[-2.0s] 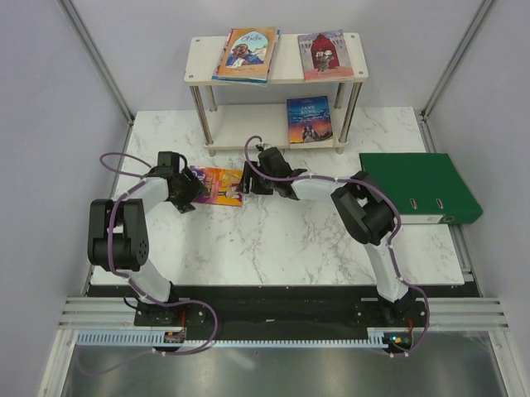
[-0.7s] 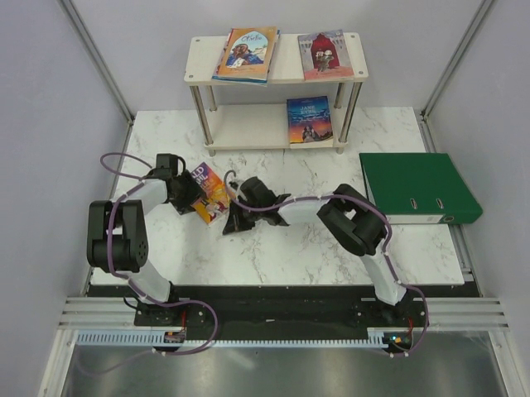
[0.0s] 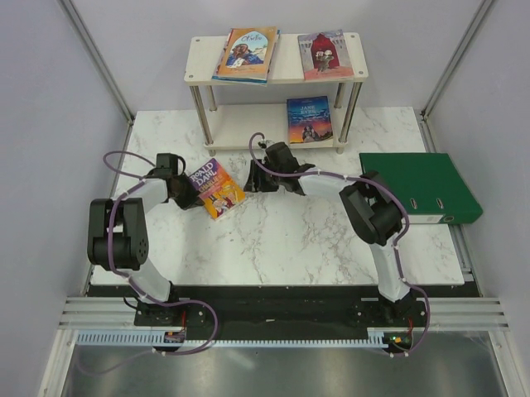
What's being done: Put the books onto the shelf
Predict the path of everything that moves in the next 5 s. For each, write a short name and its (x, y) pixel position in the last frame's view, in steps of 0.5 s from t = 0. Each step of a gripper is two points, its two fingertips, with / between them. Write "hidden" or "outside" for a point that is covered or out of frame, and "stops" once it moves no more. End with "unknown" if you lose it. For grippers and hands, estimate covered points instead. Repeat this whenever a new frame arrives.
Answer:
purple and orange Roald Dahl book: (217, 189) (219, 188) (220, 190) (221, 192) (230, 174) (240, 161) (242, 162) (266, 145) (292, 127) (316, 108) (317, 106)
robot's left gripper: (203, 203)/(203, 203) (205, 203)/(205, 203) (205, 202)/(205, 202) (204, 203)/(206, 202) (203, 209)/(218, 196) (229, 208)/(238, 200) (242, 197)/(244, 195) (254, 178)/(255, 178) (280, 153)/(280, 152) (308, 130)/(309, 128) (311, 125)/(312, 124)
robot's right gripper: (246, 190)/(256, 189) (232, 187)/(241, 187) (230, 190)/(238, 190) (234, 191)/(234, 191) (253, 186)/(253, 186) (259, 172)/(260, 172) (261, 174)/(261, 174) (274, 181)/(289, 184) (308, 229)/(328, 234) (307, 241)/(327, 247) (306, 243)/(326, 248)

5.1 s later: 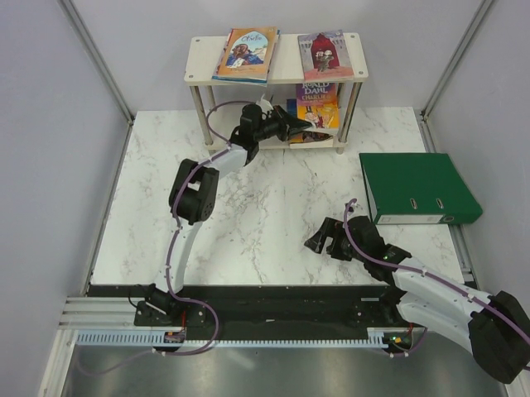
purple and orange Roald Dahl book: (317, 106) (312, 113) (308, 118) (305, 119) (303, 120) (302, 121) (304, 120) stops
robot's left gripper: (311, 126)/(311, 125) (305, 135)/(307, 130) (300, 141)/(306, 129) (291, 143)/(301, 130) (285, 152)/(296, 142) (285, 152)/(291, 146) (289, 145)/(293, 140) (294, 133)/(298, 128) (291, 142)/(299, 134) (288, 151)/(300, 138) (269, 186)/(287, 177)

